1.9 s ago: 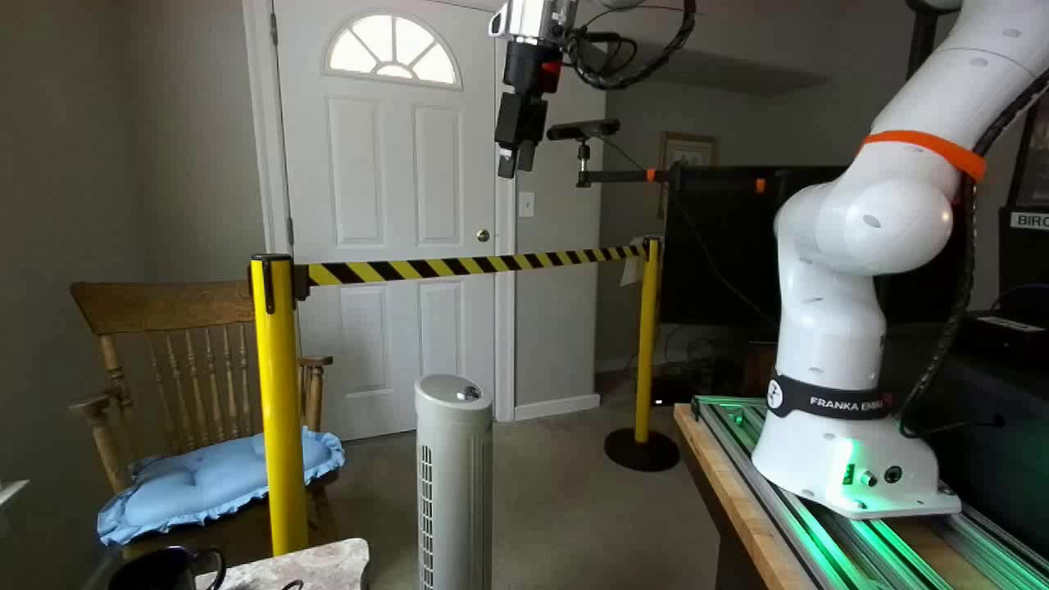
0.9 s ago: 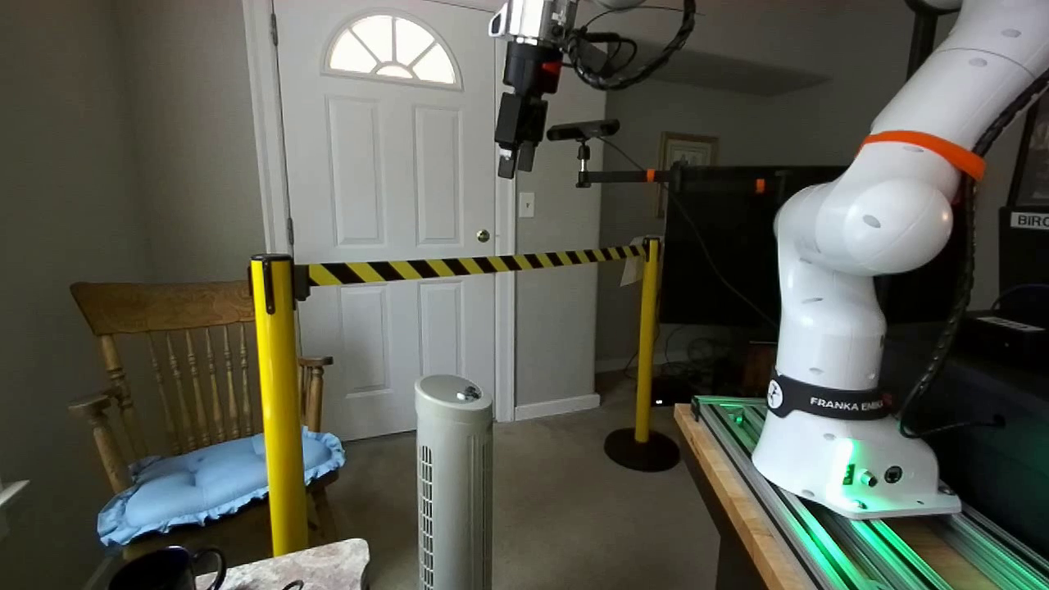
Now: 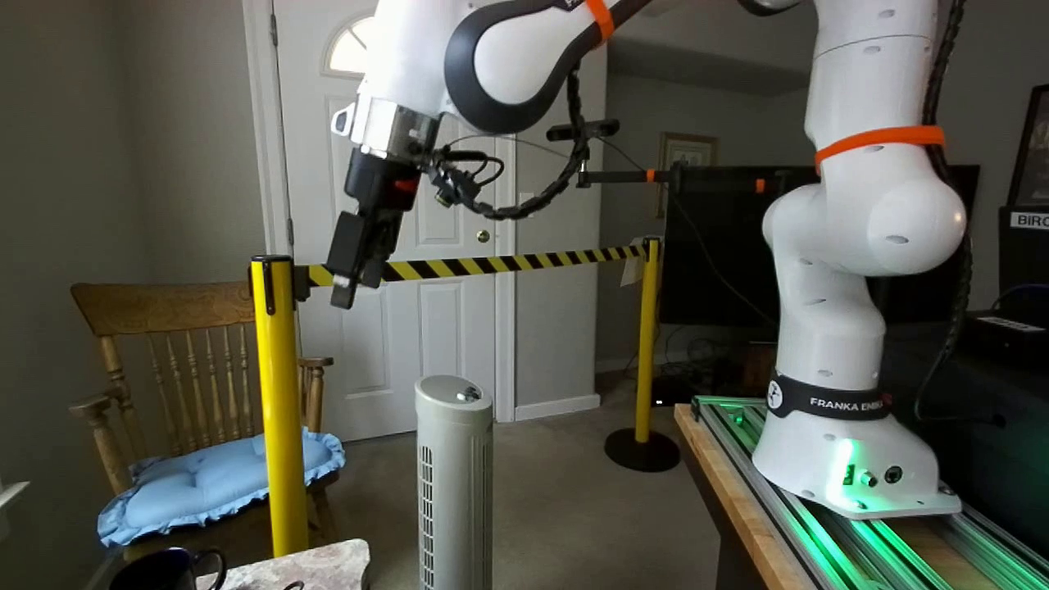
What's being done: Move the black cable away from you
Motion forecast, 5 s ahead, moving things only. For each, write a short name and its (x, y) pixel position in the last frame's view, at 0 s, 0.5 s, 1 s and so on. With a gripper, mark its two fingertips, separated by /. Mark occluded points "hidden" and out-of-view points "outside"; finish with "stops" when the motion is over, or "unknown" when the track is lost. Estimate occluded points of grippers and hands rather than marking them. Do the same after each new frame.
gripper: (369, 286)/(344, 305) (320, 402)/(297, 443) (283, 518)/(272, 586) (285, 574)/outside outside outside outside outside outside outside outside

